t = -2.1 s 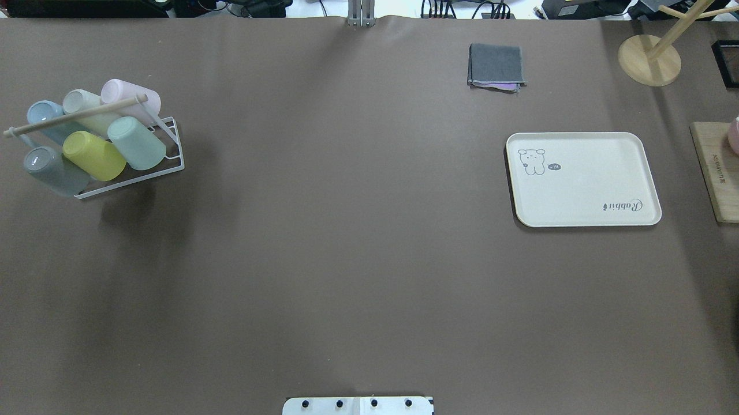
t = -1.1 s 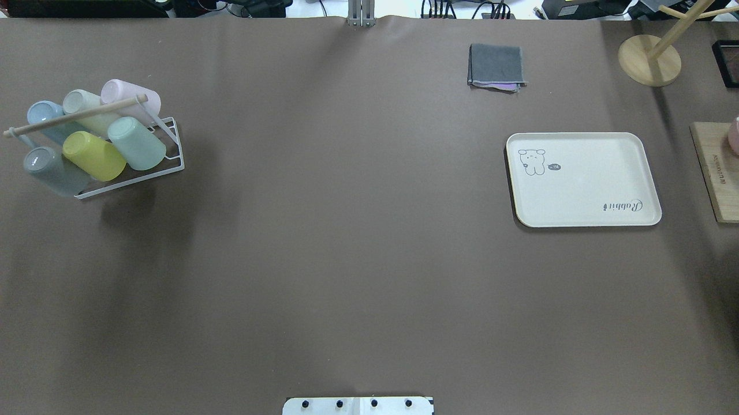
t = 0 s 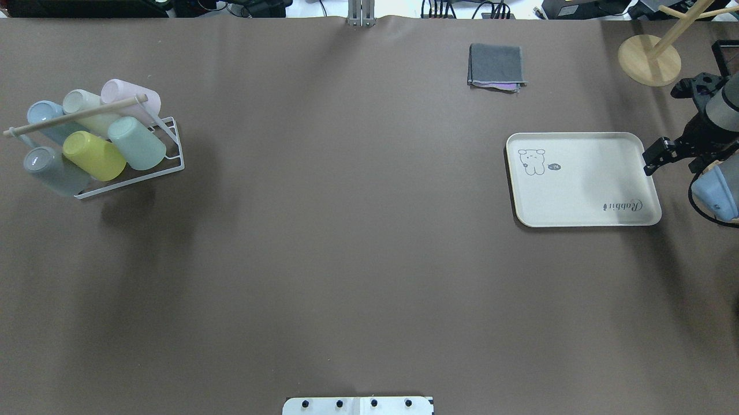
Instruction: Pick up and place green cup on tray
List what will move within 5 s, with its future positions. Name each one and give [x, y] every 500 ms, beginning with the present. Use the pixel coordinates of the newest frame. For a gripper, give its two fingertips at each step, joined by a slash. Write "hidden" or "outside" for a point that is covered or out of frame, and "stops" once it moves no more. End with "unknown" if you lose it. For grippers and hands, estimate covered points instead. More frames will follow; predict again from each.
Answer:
white rabbit tray: [583, 179] [583, 179] [583, 179] [583, 179] [584, 179] [586, 179] [586, 177] [583, 172] [581, 168] [573, 159] [528, 141]
robot's left gripper: outside outside outside outside outside [36, 152]/[88, 161] [106, 153]/[143, 193] [137, 155]/[150, 209] [149, 140]/[131, 190] [163, 142]/[131, 183] [171, 150]/[134, 182]
robot's right gripper: [648, 173]/[690, 170] [652, 181]/[691, 178] [652, 181]/[686, 179] [650, 182]/[679, 180] [643, 180]/[671, 178] [648, 181]/[660, 180] [649, 181]/[657, 180] [651, 180]/[654, 180] [650, 171]/[652, 171] [646, 158]/[648, 158] [605, 136]/[606, 137]

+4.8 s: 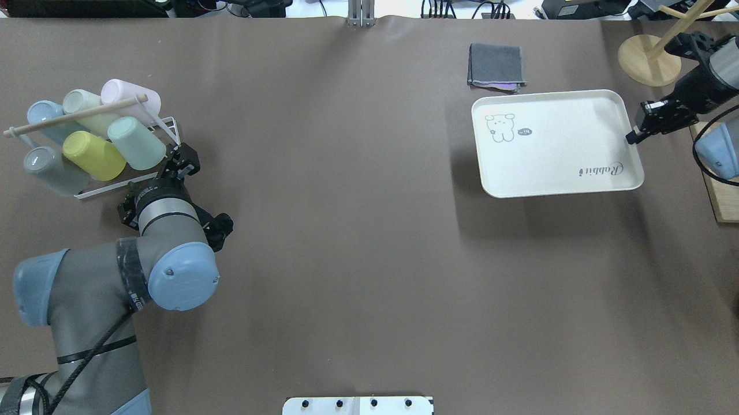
white rabbit tray: [557, 143] [474, 141] [384, 168] [329, 194] [306, 217] [315, 219] [325, 221] stops
robot's left gripper: [171, 148]/[135, 183] [167, 150]/[128, 179] [161, 145]/[120, 171] [159, 143]/[117, 167] [154, 143]/[112, 166] [154, 139]/[113, 162] [160, 134]/[119, 157] [154, 125]/[112, 147] [152, 124]/[110, 146] [155, 125]/[113, 147] [158, 125]/[117, 147]
robot's right gripper: [628, 142]/[629, 143] [542, 140]/[544, 140] [458, 167]/[460, 167] [400, 199]/[402, 200] [383, 220]/[385, 221] [393, 223]/[396, 224] [399, 223]/[401, 223] [398, 200]/[422, 205] [441, 173]/[480, 180] [531, 184]/[567, 185] [616, 174]/[652, 173]

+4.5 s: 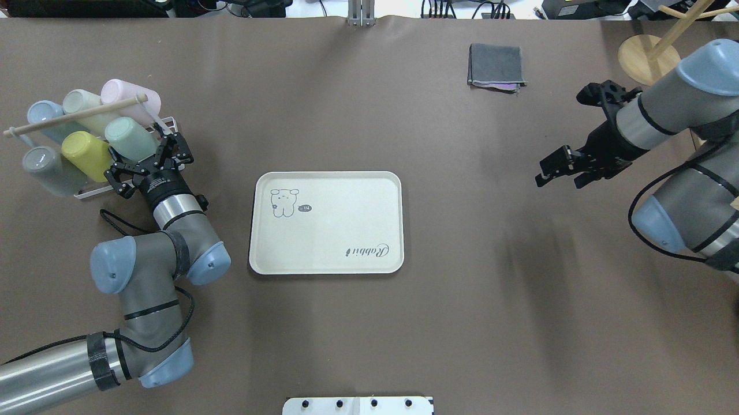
green cup: [134, 142] [133, 139] [132, 137] [119, 124] [88, 99] [96, 83] [177, 100] [259, 138] [308, 163] [326, 177] [330, 188]
robot's left gripper: [155, 126]/[113, 147] [158, 125]/[117, 147] [151, 124]/[116, 142] [136, 113]/[104, 128] [107, 87]/[69, 101] [108, 59]/[85, 84] [175, 73]/[181, 106] [264, 123]/[284, 154] [310, 155]/[330, 180] [330, 175]/[347, 199] [334, 197]/[350, 221]
robot's right gripper: [538, 183]/[574, 185] [623, 173]/[659, 172] [718, 167]/outside outside outside outside outside outside stops

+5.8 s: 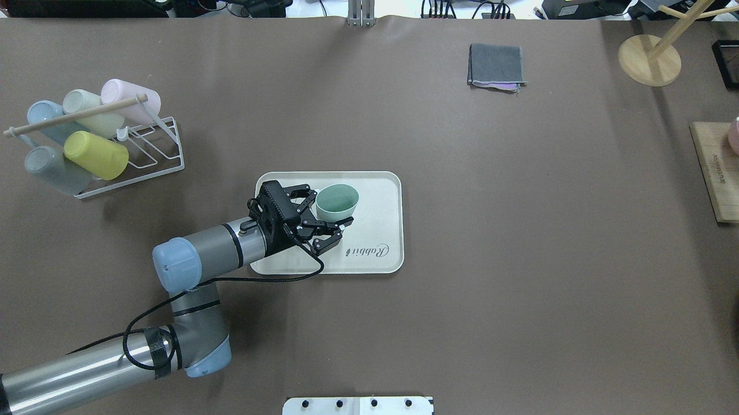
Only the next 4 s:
robot's left gripper: [335, 195]/[352, 219] [330, 190]/[352, 224] [333, 186]/[356, 221] [329, 143]/[357, 178] [273, 62]/[308, 93] [136, 18]/[179, 37] [12, 60]/[57, 61] outside outside

